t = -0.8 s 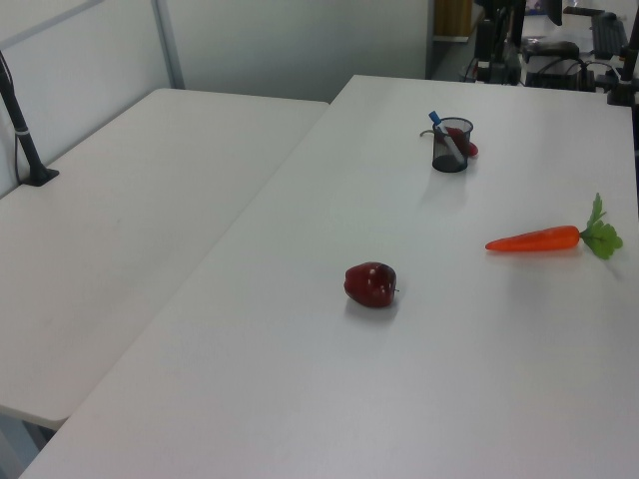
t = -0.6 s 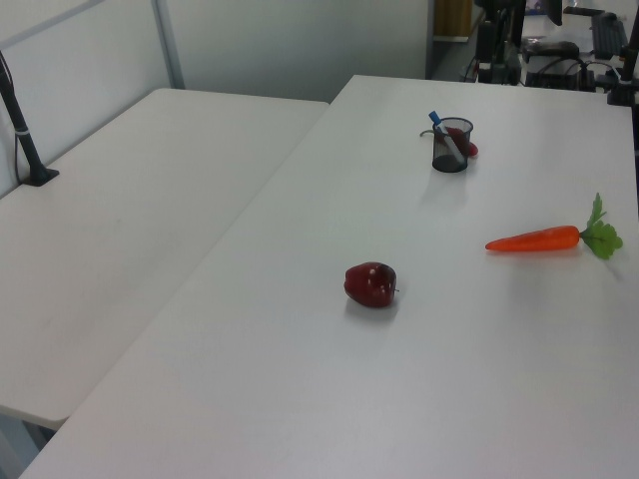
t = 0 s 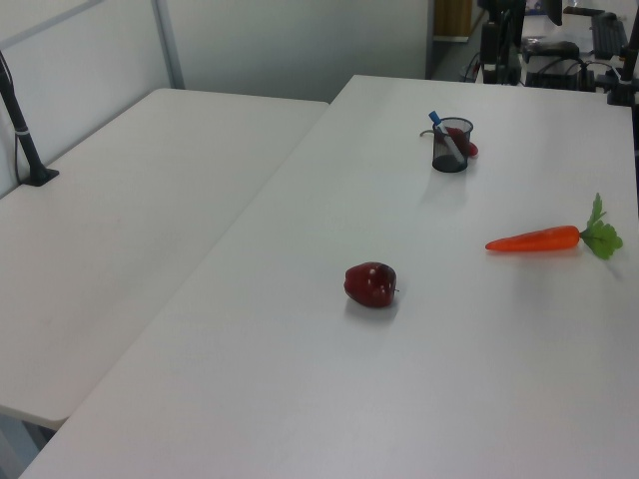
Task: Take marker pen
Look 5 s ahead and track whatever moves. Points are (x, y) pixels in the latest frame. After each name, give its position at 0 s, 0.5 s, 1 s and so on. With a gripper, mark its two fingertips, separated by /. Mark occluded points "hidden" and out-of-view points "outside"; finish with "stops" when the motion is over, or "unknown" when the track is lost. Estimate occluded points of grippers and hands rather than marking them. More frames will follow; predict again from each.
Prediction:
blue and white marker pen: (447, 137) (447, 137) (447, 137) (447, 137) (447, 137) (447, 137) (447, 137) (447, 136) (445, 128) (442, 96) (439, 81)
gripper: (501, 63)/(489, 81) (511, 52)/(497, 69) (494, 68)/(479, 84) (477, 78)/(467, 96) (454, 97)/(444, 112) (440, 109)/(431, 118) (435, 115)/(430, 121) (433, 115)/(429, 118) (431, 108)/(427, 111) (429, 67)/(425, 70) (427, 46)/(423, 49)

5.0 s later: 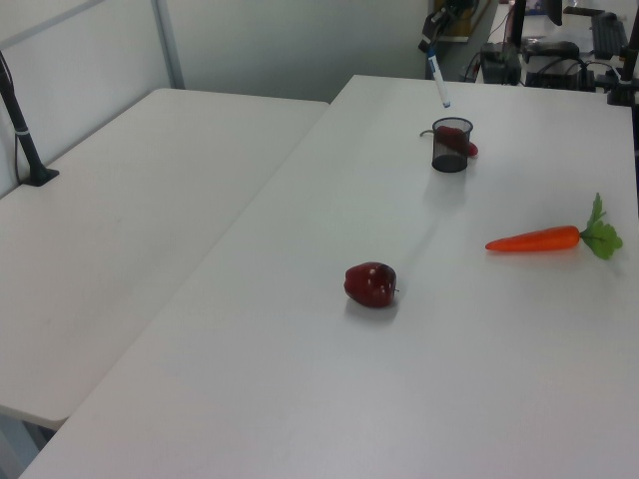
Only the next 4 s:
blue and white marker pen: (438, 80) (428, 121) (435, 167) (445, 212) (448, 237) (446, 245) stops
gripper: (426, 48)/(422, 50) (405, 91)/(401, 93) (409, 142)/(407, 145) (416, 191)/(414, 195) (418, 220)/(416, 225) (417, 219)/(412, 230) (415, 194)/(403, 216) (438, 136)/(427, 160) (487, 72)/(475, 93)

